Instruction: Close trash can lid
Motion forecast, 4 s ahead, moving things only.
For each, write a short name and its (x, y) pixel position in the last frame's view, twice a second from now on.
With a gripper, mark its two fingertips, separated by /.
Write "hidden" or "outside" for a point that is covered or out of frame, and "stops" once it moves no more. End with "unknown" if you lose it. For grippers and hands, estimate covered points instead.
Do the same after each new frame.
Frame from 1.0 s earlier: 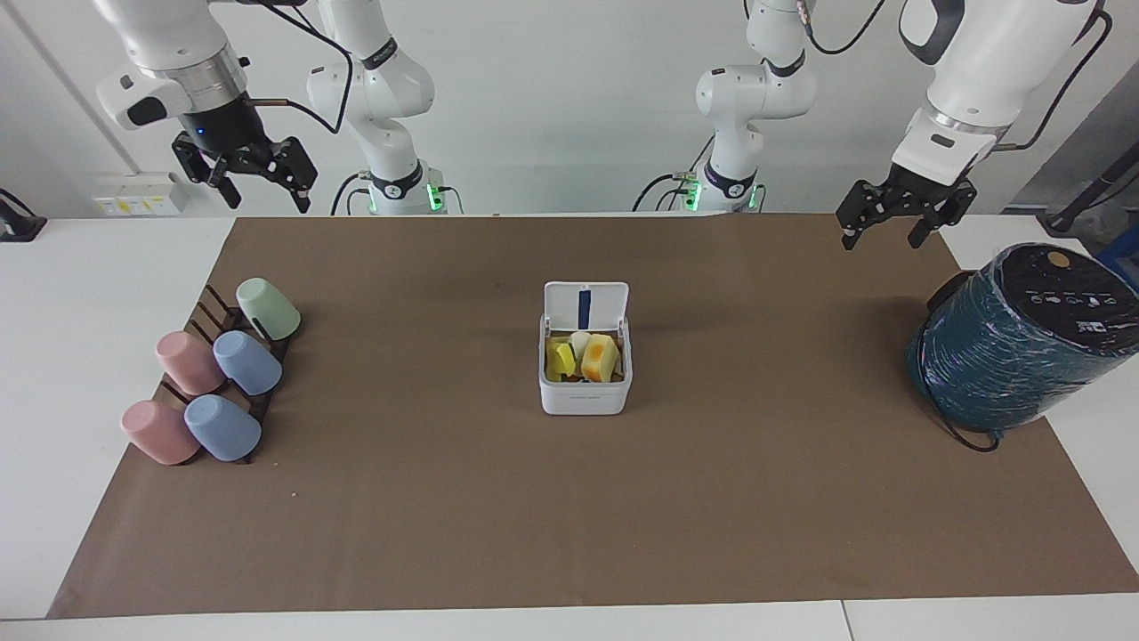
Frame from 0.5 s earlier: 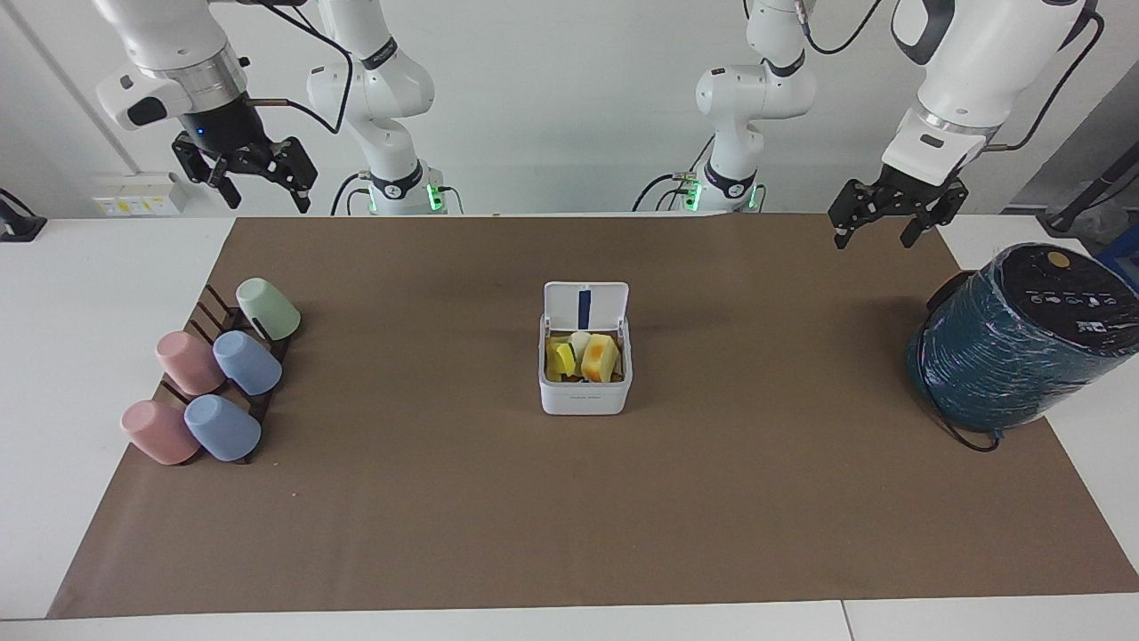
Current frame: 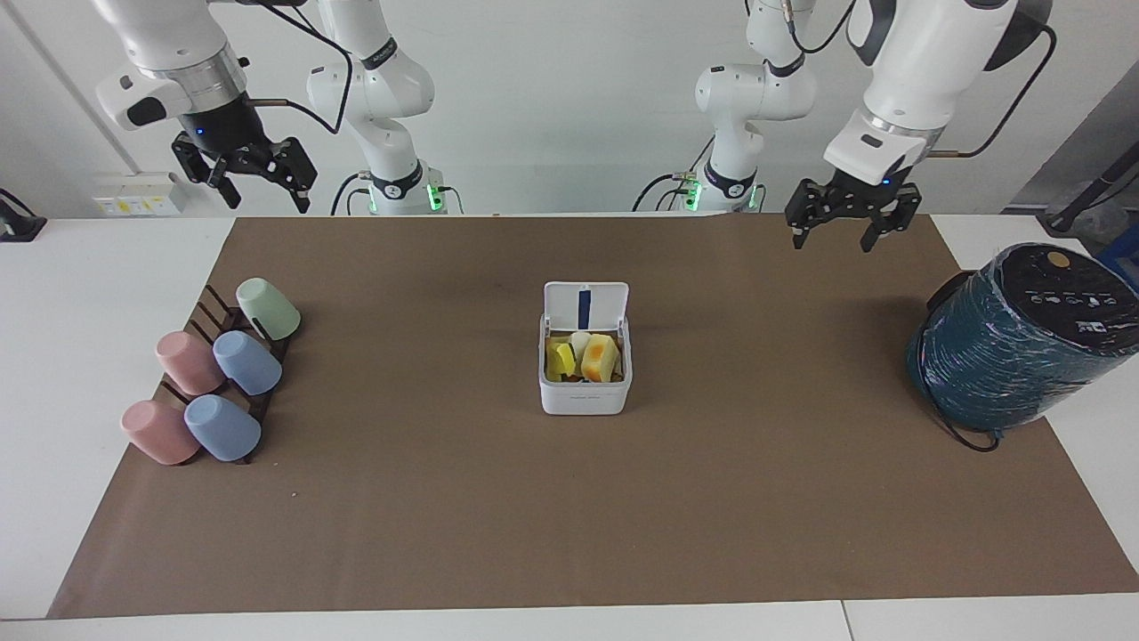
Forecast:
white trash can lid: (586, 306) (586, 306) (586, 306) (586, 309) (584, 326) (584, 347) stops
robot's left gripper: (798, 244)/(862, 246) (648, 235)/(708, 243) (589, 254)/(617, 258) (597, 283)/(599, 283) (602, 335)/(605, 336) (585, 373)/(589, 374) (579, 352)/(584, 353) (669, 289)/(695, 289) (766, 277)/(824, 276)

